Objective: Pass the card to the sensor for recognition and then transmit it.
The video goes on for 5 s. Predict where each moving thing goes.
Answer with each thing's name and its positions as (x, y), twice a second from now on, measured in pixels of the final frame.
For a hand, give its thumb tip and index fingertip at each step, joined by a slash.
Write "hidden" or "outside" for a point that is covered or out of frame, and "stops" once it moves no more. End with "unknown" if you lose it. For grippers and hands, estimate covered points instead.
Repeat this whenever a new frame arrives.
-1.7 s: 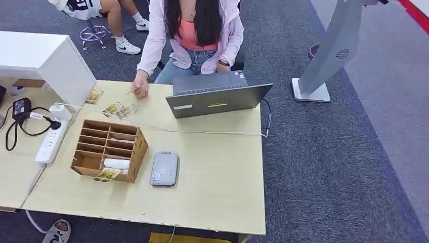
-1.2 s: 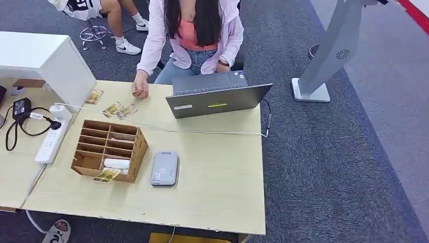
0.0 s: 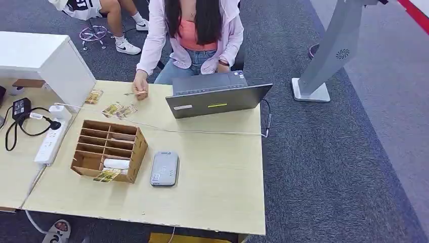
yellow picture card: (135, 93) (127, 90) (119, 86) (100, 84) (89, 91) (82, 84) (86, 81) (94, 81) (102, 81) (128, 111) (154, 141)
robot hand: outside outside outside (76, 138)/(35, 106) (74, 113)/(51, 75) (77, 93)/(60, 46) (86, 88)/(74, 50) (96, 86)/(89, 62) (107, 83)/(105, 74) (133, 113)/(134, 103) (159, 142)/(163, 133)
human hand on the left: (135, 91)/(139, 95) (126, 86)/(127, 89) (117, 82)/(115, 84) (99, 77)/(93, 77) (92, 89)/(86, 89) (87, 80)/(83, 77) (98, 83)/(96, 83) (114, 90)/(115, 94) (130, 98)/(133, 105) (129, 100)/(130, 107) (127, 102)/(128, 109)

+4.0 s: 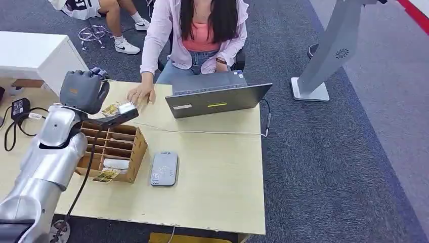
yellow picture card: (102, 81) (128, 111) (154, 141) (165, 153) (163, 156) hidden hidden hidden (98, 87) (114, 96) (134, 107)
robot hand: (107, 83)/(105, 74) (133, 113)/(134, 103) (159, 142)/(163, 133) (167, 156)/(172, 147) (164, 160)/(168, 151) (158, 140)/(162, 131) (144, 118)/(147, 103) (121, 104)/(120, 75) (98, 89)/(92, 47) (103, 128)/(103, 86) (116, 180)/(123, 143)
human hand on the left: (130, 98)/(133, 105) (129, 100)/(130, 107) (127, 102)/(128, 109) (126, 103)/(127, 109) (126, 103)/(128, 109) (126, 103)/(128, 109) (122, 100)/(122, 105) (112, 93)/(110, 95) (102, 86)/(97, 84) (113, 90)/(108, 88) (129, 98)/(126, 95)

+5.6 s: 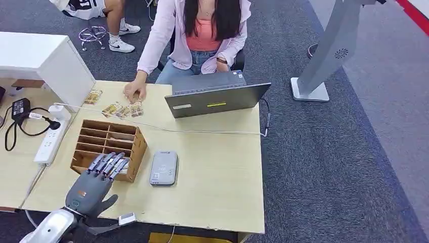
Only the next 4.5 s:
yellow picture card: hidden (107, 175) (107, 175) (107, 175) (100, 161) (92, 144) (84, 128) (60, 49) (45, 46) (114, 93)
robot hand: (116, 196)/(127, 160) (112, 195)/(121, 158) (108, 192)/(115, 160) (104, 189)/(109, 161) (98, 172)/(102, 151) (92, 152)/(94, 138) (86, 132)/(86, 125) (50, 52)/(52, 44) (39, 48)/(37, 36) (22, 87)/(8, 77)
human hand on the left: (132, 100)/(128, 97) (131, 100)/(127, 97) (131, 100)/(127, 97) (131, 100)/(127, 97) (132, 100)/(128, 97) (132, 100)/(128, 97) (133, 100)/(128, 97) (73, 57)/(59, 37) (56, 50)/(48, 41) (113, 88)/(108, 84)

